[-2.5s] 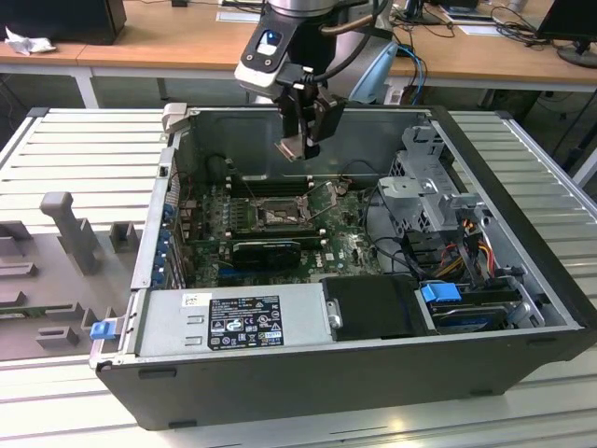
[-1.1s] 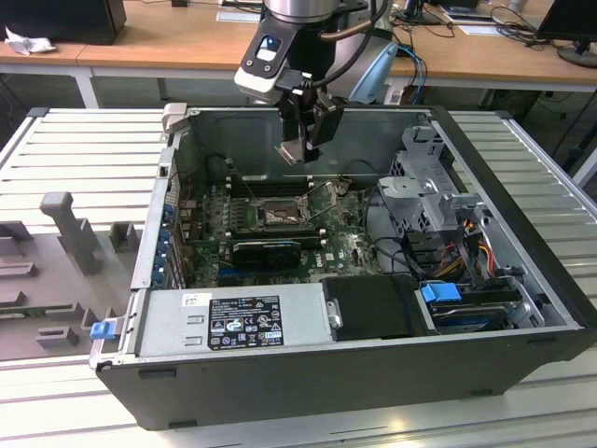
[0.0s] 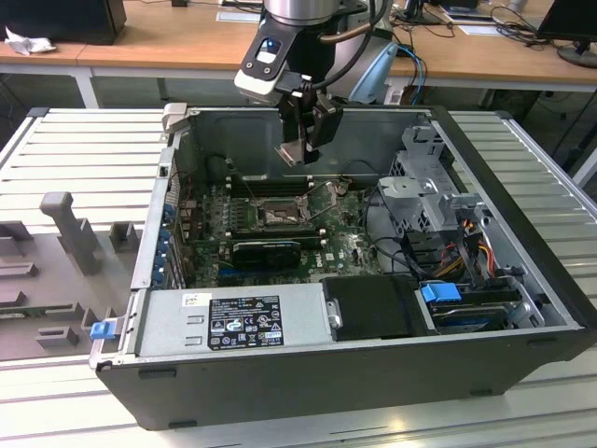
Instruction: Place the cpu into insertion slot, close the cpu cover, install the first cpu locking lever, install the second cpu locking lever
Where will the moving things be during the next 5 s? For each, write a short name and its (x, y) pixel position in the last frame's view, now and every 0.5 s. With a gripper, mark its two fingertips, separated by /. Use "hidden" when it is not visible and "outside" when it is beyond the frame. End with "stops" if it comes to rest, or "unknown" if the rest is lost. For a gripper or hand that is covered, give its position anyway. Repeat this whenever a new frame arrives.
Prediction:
silver CPU chip: (295, 152) (295, 153) (295, 155) (295, 156) (295, 158) (296, 160) (296, 162) (296, 165) (296, 167) stops
gripper: (308, 163)/(292, 145) (308, 163)/(292, 145) (308, 165)/(292, 147) (308, 167)/(293, 148) (307, 169)/(294, 150) (306, 171)/(295, 152) (305, 173)/(295, 154) (305, 176)/(295, 157) (305, 178)/(295, 159) stops

